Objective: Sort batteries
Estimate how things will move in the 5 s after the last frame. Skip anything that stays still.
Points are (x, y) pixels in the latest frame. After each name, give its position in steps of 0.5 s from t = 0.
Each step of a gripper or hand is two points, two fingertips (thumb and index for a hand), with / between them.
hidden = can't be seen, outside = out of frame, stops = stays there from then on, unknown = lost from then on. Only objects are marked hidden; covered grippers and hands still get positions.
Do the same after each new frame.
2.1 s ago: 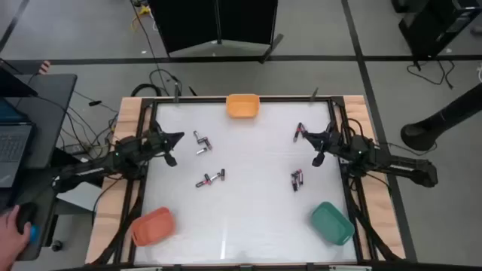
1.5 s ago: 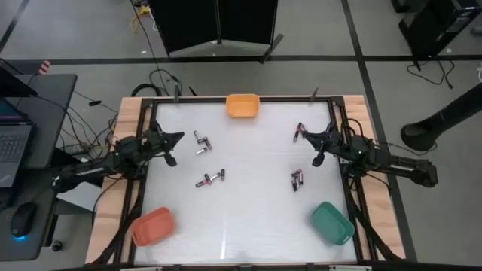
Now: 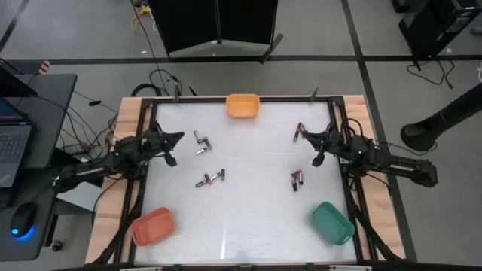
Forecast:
robot's right gripper: (303, 134)/(303, 134) (304, 133)/(304, 132) (304, 131)/(304, 131) (294, 129)/(294, 129) (278, 131)/(278, 131) (276, 137)/(277, 135) (280, 145)/(281, 141) (287, 167)/(288, 160) (294, 174)/(294, 167) (297, 174)/(297, 167) (298, 174)/(297, 167)

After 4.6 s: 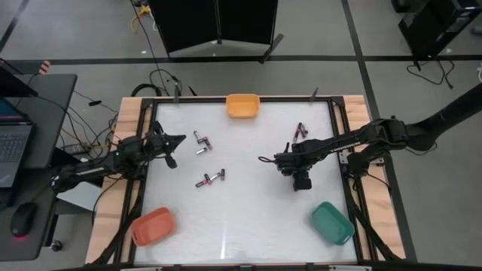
robot's right gripper: (298, 174)/(297, 167) (298, 173)/(297, 166) (295, 169)/(294, 164) (286, 163)/(286, 161) (292, 192)/(293, 190) (320, 220)/(322, 218) (320, 220)/(321, 218) (323, 220)/(325, 218) (324, 226)/(328, 221) (327, 218)/(330, 213) (286, 188)/(286, 188)

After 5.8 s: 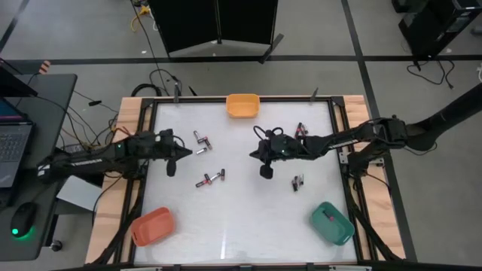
robot's left gripper: (193, 153)/(193, 154) (199, 158)/(199, 159) (198, 151)/(199, 152) (200, 150)/(203, 156) (201, 151)/(202, 154) (198, 152)/(199, 154) (194, 166)/(195, 168) (174, 202)/(174, 204) (156, 221)/(157, 224) (159, 223)/(160, 225) (160, 220)/(161, 223)

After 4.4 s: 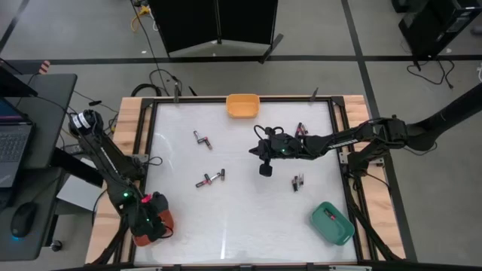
robot's left gripper: (159, 224)/(160, 226) (159, 220)/(160, 222) (158, 219)/(160, 223) (160, 205)/(161, 207) (195, 170)/(195, 171) (227, 152)/(227, 152) (250, 148)/(250, 148) (242, 137)/(242, 138) (228, 127)/(228, 127) stops
robot's right gripper: (250, 152)/(250, 151) (250, 152)/(250, 151) (250, 153)/(250, 151) (250, 151)/(250, 150) (260, 149)/(260, 148) (271, 153)/(271, 152) (272, 154)/(272, 153) (280, 145)/(282, 144) (289, 140)/(295, 140) (293, 140)/(299, 140) (295, 139)/(297, 139)

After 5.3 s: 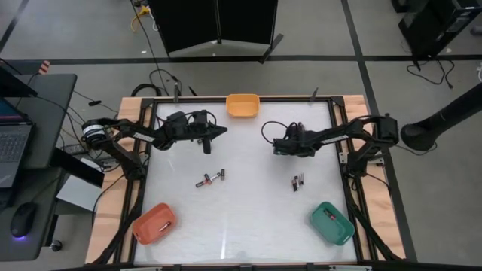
hand on the right: outside outside outside (278, 255)/(275, 247) (276, 249)/(276, 242) (275, 247)/(276, 240) (271, 261)/(272, 255) outside outside outside outside
robot's left gripper: (228, 129)/(228, 129) (228, 129)/(228, 129) (228, 131)/(228, 131) (229, 131)/(229, 132) (229, 131)/(229, 131) (229, 131)/(229, 131) (229, 131)/(229, 131) (226, 134)/(226, 134) (220, 143)/(220, 143) (212, 166)/(212, 166) (193, 180)/(193, 182)
robot's right gripper: (292, 144)/(295, 144) (269, 126)/(271, 125) (251, 105)/(252, 103) (248, 111)/(248, 109) (249, 112)/(249, 110) (249, 114)/(250, 109) (246, 108)/(246, 104) (244, 129)/(244, 129) (246, 153)/(246, 153) (249, 163)/(249, 163) (249, 165)/(249, 165)

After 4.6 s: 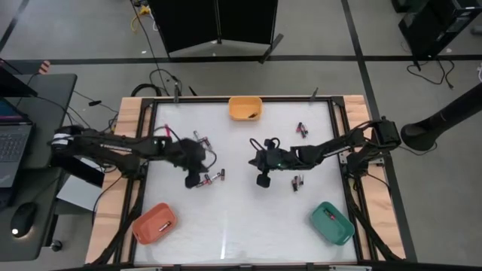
black and red battery: (201, 184) hidden hidden hidden hidden (212, 179) (232, 169) (241, 158) (246, 154) (253, 152) (259, 152)
robot's left gripper: (207, 172)/(207, 172) (194, 179)/(195, 183) (198, 181)/(201, 187) (199, 182)/(201, 188) (199, 185)/(200, 187) (206, 179)/(206, 181) (235, 167)/(235, 169) (243, 156)/(242, 158) (246, 153)/(245, 155) (253, 151)/(253, 153) (260, 153)/(259, 156)
robot's right gripper: (249, 163)/(250, 163) (249, 165)/(249, 165) (249, 165)/(249, 165) (249, 165)/(249, 165) (249, 165)/(249, 165) (246, 165)/(246, 165) (247, 169)/(247, 167) (250, 156)/(252, 151) stops

